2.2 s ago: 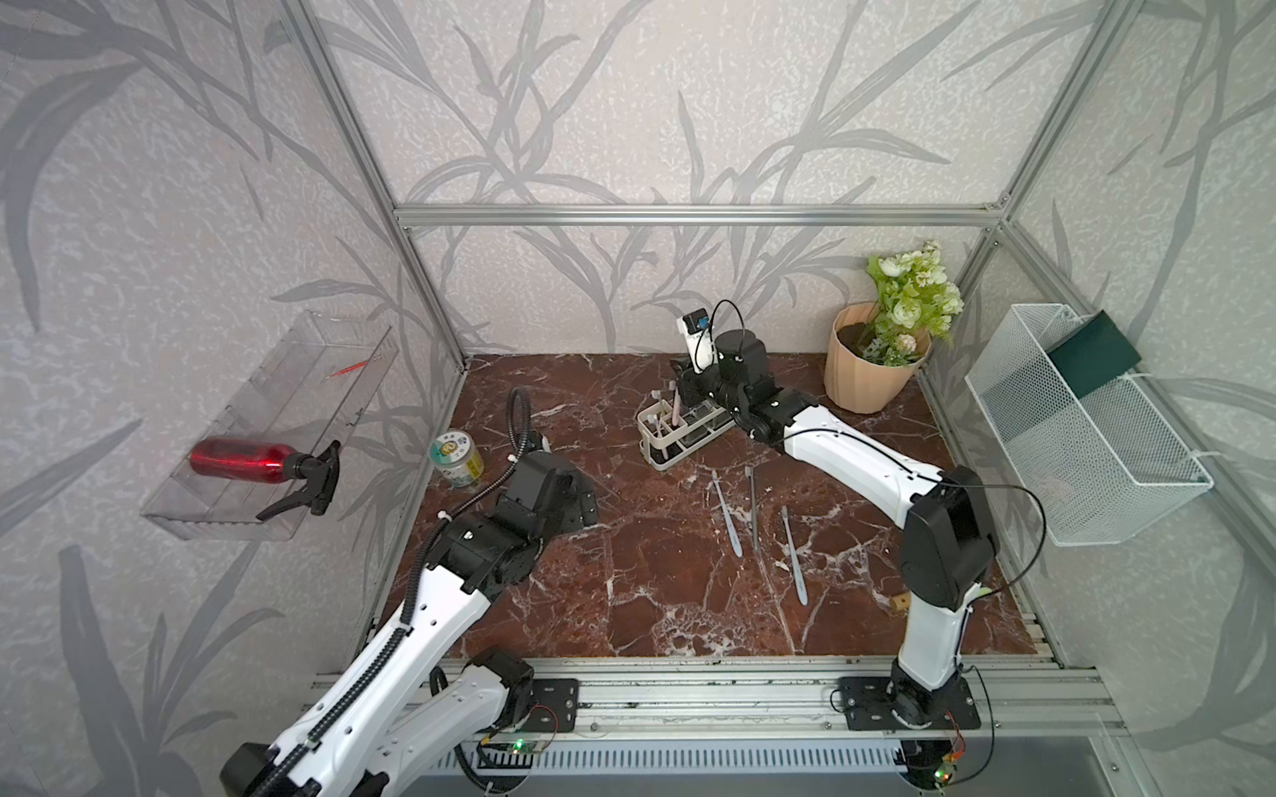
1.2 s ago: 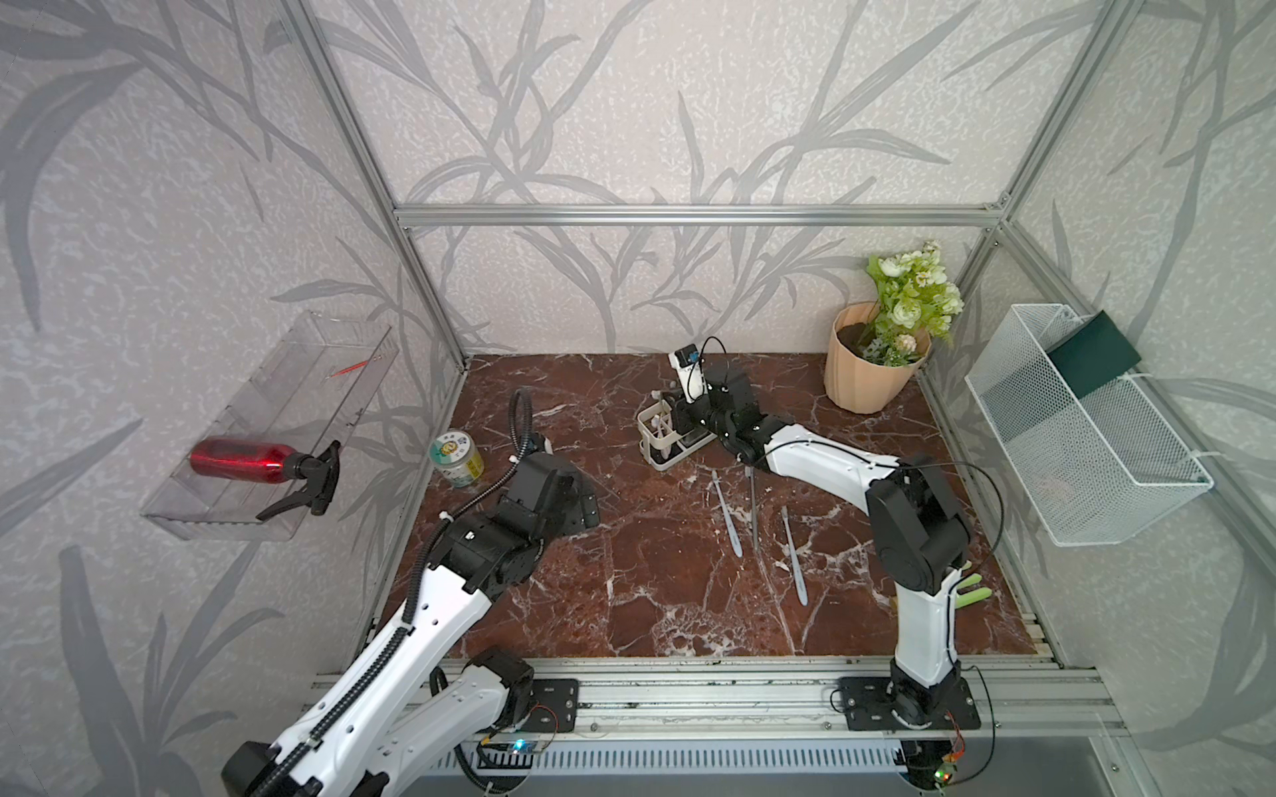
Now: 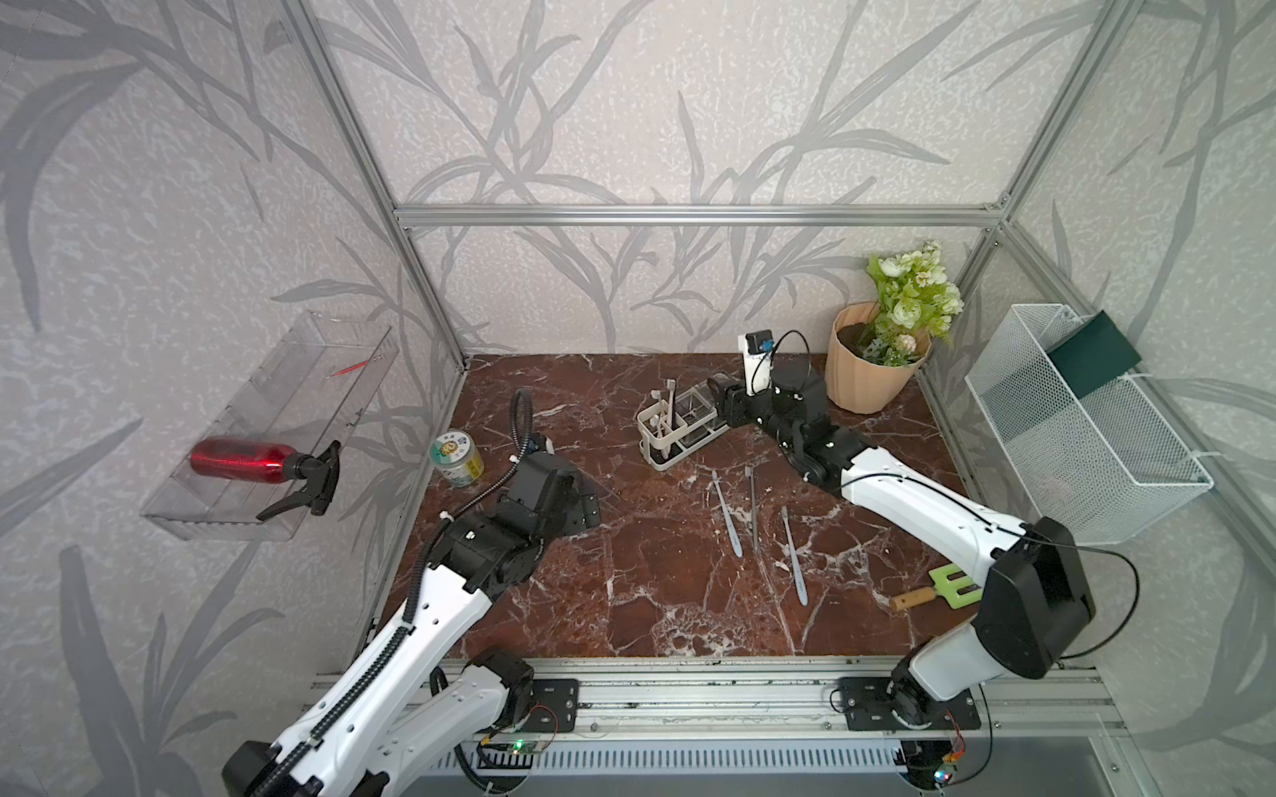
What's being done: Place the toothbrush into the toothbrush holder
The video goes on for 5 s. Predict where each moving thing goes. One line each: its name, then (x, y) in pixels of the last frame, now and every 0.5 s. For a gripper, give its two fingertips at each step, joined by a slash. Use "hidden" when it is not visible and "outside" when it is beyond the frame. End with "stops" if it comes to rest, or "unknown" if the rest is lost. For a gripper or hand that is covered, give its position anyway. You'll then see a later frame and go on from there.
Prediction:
light blue toothbrush: (728, 514) (728, 514) (728, 514) (728, 514) (727, 514) (725, 514) (723, 512) (715, 496) (706, 483) hidden hidden
left gripper: (596, 498)/(598, 522) (596, 498)/(598, 522) (596, 498)/(598, 522) (598, 498)/(600, 522) (599, 499)/(601, 523) (601, 499)/(603, 523) (608, 500)/(610, 525) (654, 500)/(658, 528) (696, 502)/(699, 530) (713, 510)/(714, 527) (687, 523)/(688, 531)
right gripper: (708, 383)/(714, 404) (718, 462)/(730, 476) (713, 478)/(728, 484) (712, 487)/(728, 489) (712, 488)/(725, 489) (712, 487)/(722, 488) (711, 482)/(719, 483) (708, 454)/(713, 458) (702, 439)/(706, 445) (701, 437)/(706, 453) (704, 450)/(712, 475)

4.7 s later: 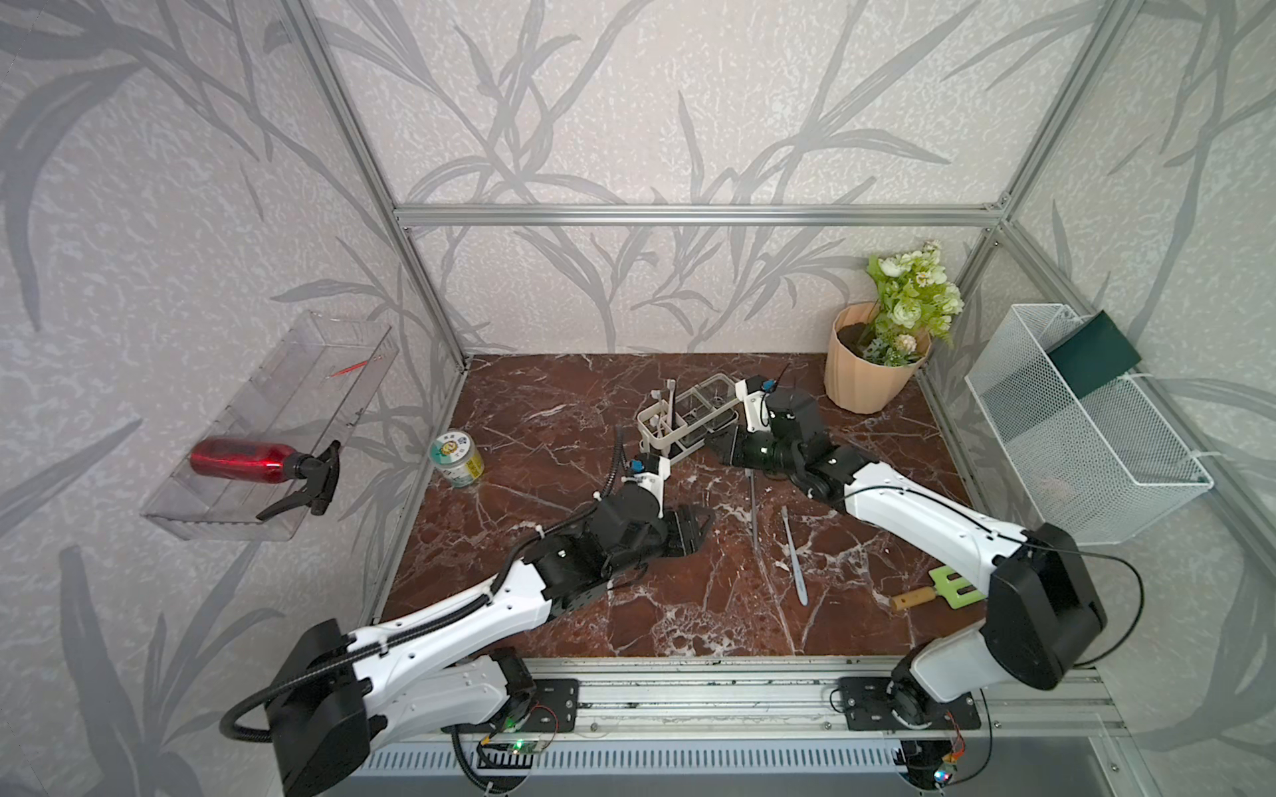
light blue toothbrush: hidden hidden (638, 532) (638, 532) (650, 525) (663, 519) stops
left gripper: (712, 516)/(712, 524) (665, 529)/(667, 536) (618, 542)/(622, 548) (614, 544)/(618, 550) (628, 537)/(633, 543) (642, 531)/(648, 537) (649, 528)/(655, 534) (651, 529)/(657, 535) stops
right gripper: (704, 436)/(710, 460) (705, 462)/(715, 488) (706, 489)/(719, 516) (706, 498)/(720, 526) (704, 501)/(720, 529) stops

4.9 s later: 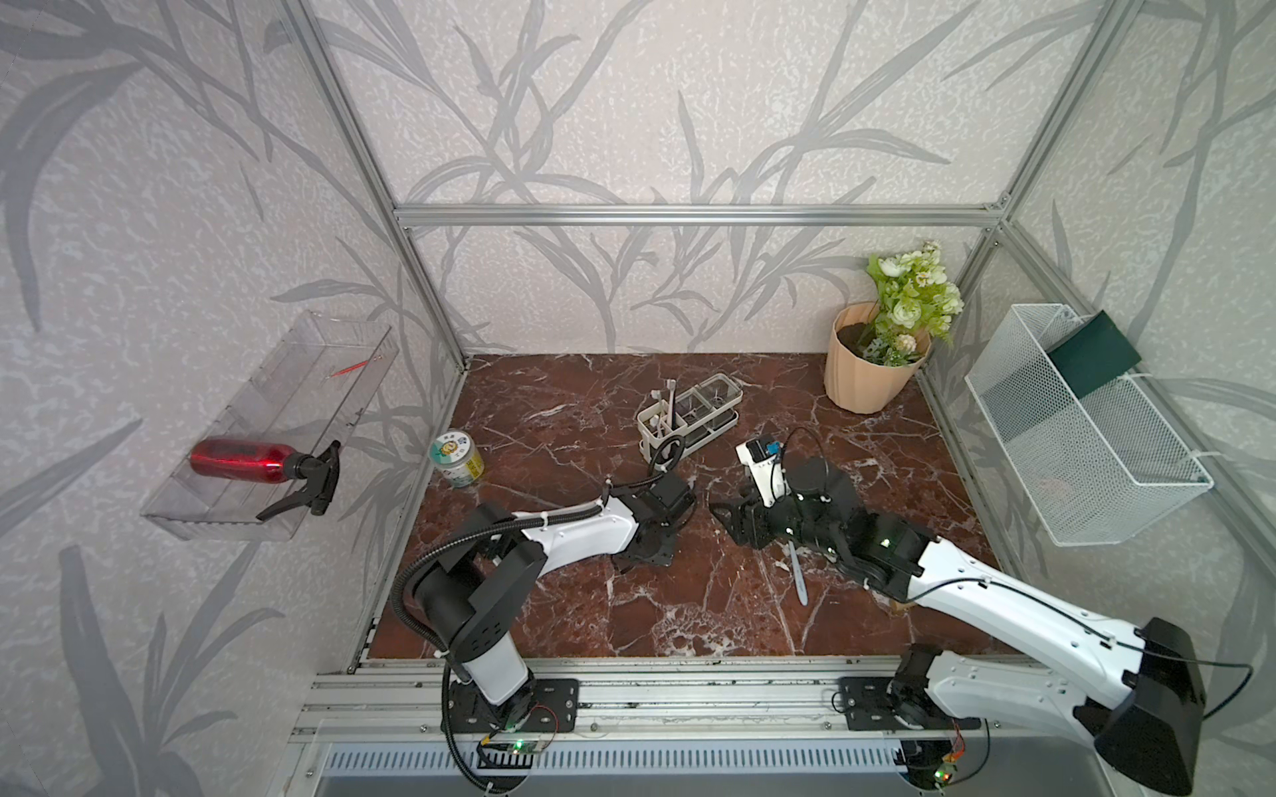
light blue toothbrush: (672, 518) (672, 523) (672, 528) (674, 533) (684, 537) (692, 540) (691, 540) (690, 538) (688, 536) (694, 541) (700, 531)
left gripper: (658, 534)/(664, 540) (659, 540)/(666, 546) (661, 547)/(668, 551) (664, 553)/(672, 557) (673, 558)/(681, 562) (680, 562)/(688, 566) (680, 561)/(688, 565) (679, 560)/(688, 564) (676, 558)/(688, 564) (667, 556)/(685, 573) (666, 547)/(682, 569)
right gripper: (710, 506)/(728, 536) (711, 505)/(727, 535) (711, 505)/(726, 533) (711, 503)/(724, 531) (706, 499)/(717, 524) (701, 497)/(711, 518) (699, 501)/(709, 515) (698, 504)/(705, 512) (696, 502)/(704, 509) (702, 502)/(709, 508) (713, 491)/(720, 498)

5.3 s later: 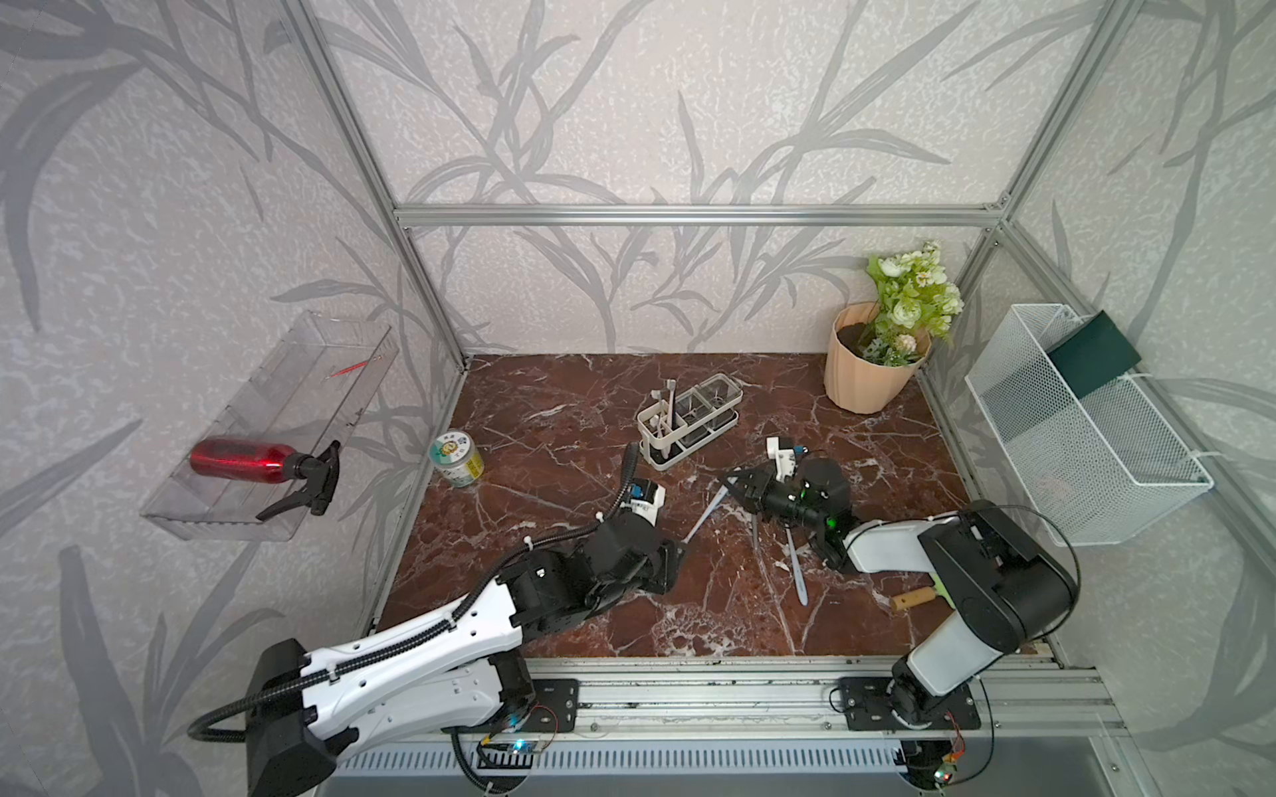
light blue toothbrush: (702, 520) (701, 503) (699, 491) (697, 488) (693, 490) (686, 494) (686, 493) (661, 486) (628, 478) (629, 449) (654, 406)
left gripper: (668, 540)/(684, 562) (654, 523)/(671, 542) (651, 509)/(669, 525) (664, 503)/(682, 519) (660, 505)/(677, 521) (660, 506)/(674, 518) (663, 509)/(671, 516) (643, 501)/(649, 507) (614, 489)/(620, 495) (618, 454)/(625, 459) (644, 402)/(652, 406)
right gripper: (720, 480)/(728, 488) (723, 465)/(730, 471) (725, 453)/(731, 459) (722, 450)/(728, 456) (716, 451)/(723, 458) (706, 454)/(714, 462) (704, 451)/(717, 467) (713, 451)/(726, 470) (726, 452)/(737, 473) (741, 472)/(753, 497) (758, 504)/(772, 534)

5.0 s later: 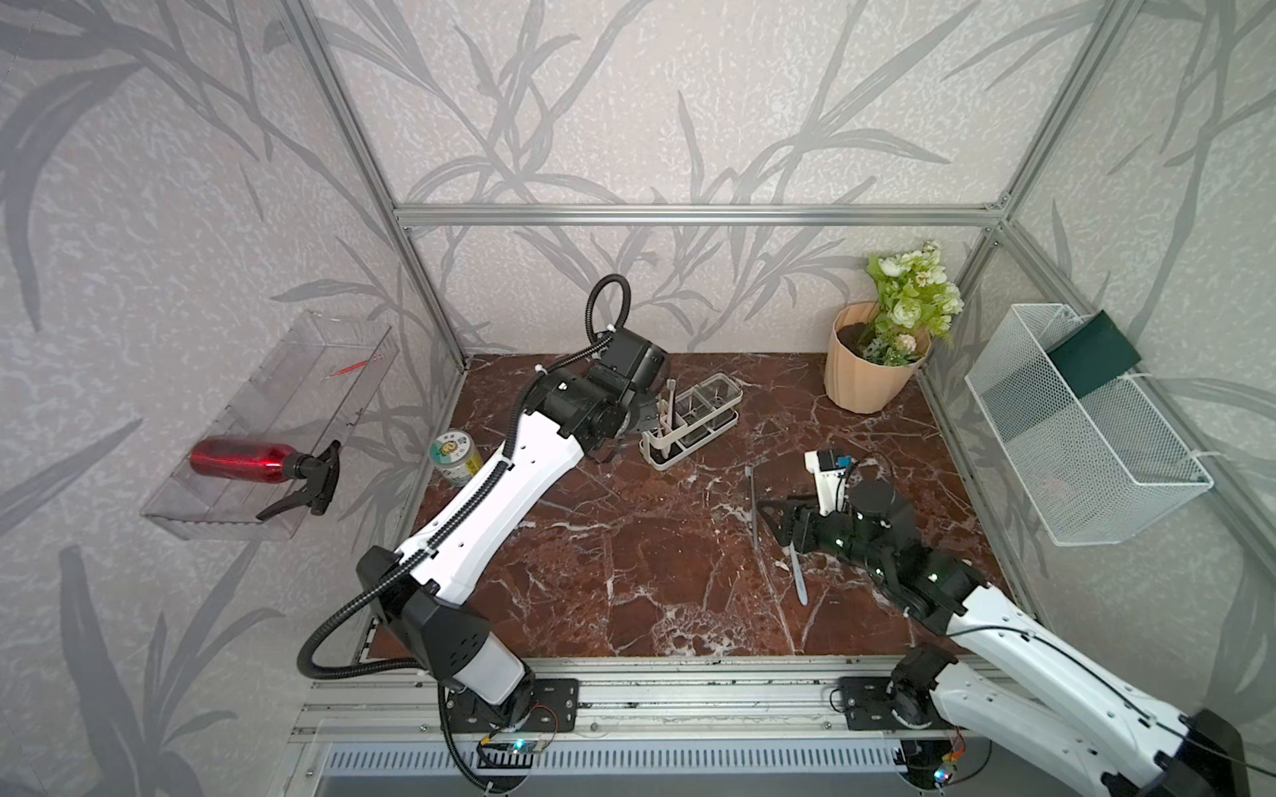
left gripper: (644, 402)/(652, 406) (658, 387)/(665, 389) (660, 388)/(668, 390) (660, 395)/(668, 397) (658, 402)/(670, 405) (646, 402)/(670, 406) (646, 402)/(670, 406) (637, 398)/(661, 404) (622, 410)/(639, 424) (617, 453)/(618, 479) (612, 474)/(613, 500)
right gripper: (758, 504)/(772, 534) (772, 523)/(786, 554) (774, 531)/(788, 563) (772, 535)/(786, 567) (769, 536)/(783, 568) (767, 536)/(782, 568) (766, 536)/(782, 568) (762, 534)/(778, 565) (754, 524)/(769, 550) (753, 511)/(766, 530) (768, 520)/(785, 529)

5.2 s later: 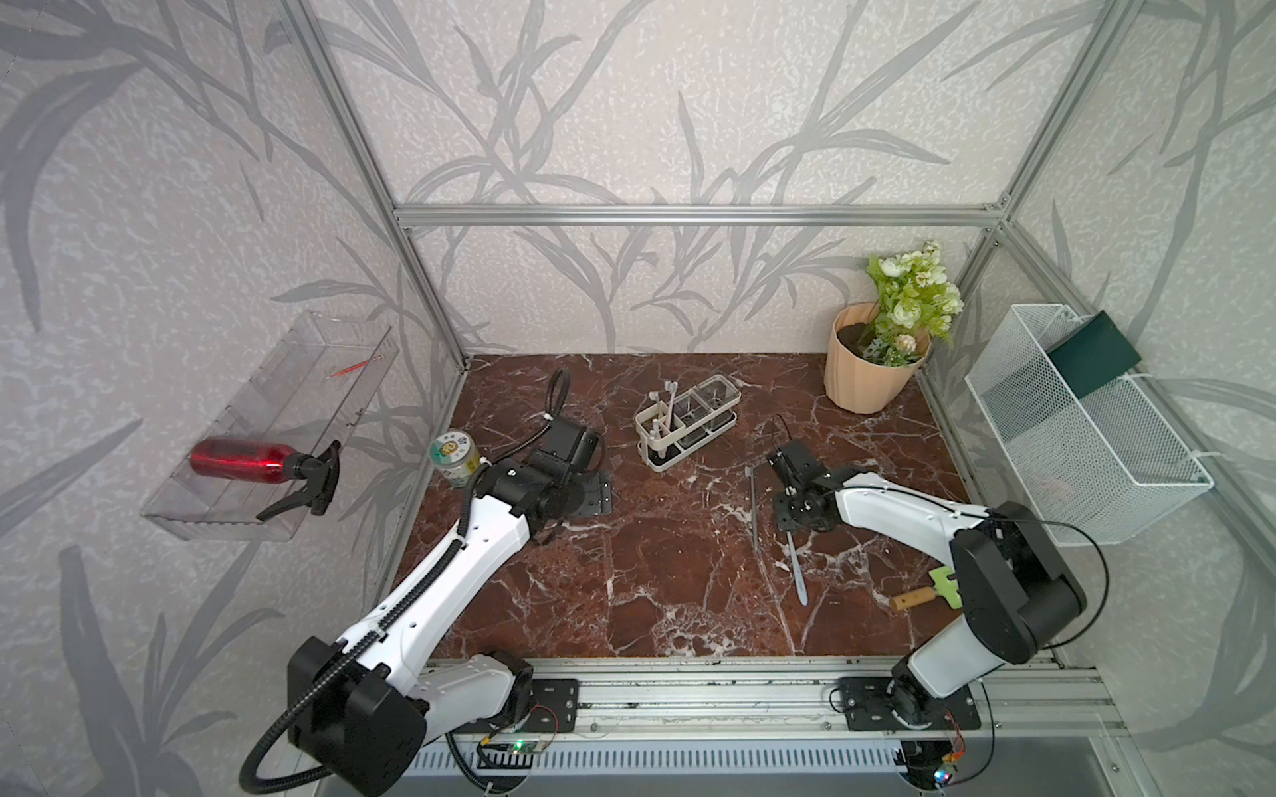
light blue toothbrush: (794, 558) (794, 558) (792, 558) (790, 556) (776, 544) stops
right gripper: (776, 524)/(794, 528) (774, 524)/(794, 526) (780, 524)/(790, 524) (778, 522)/(788, 522) (765, 507)/(781, 512) (761, 512)/(779, 517) (758, 511)/(778, 513) (759, 508)/(777, 508) (764, 510)/(773, 510) (763, 508)/(771, 508) (762, 498)/(770, 498)

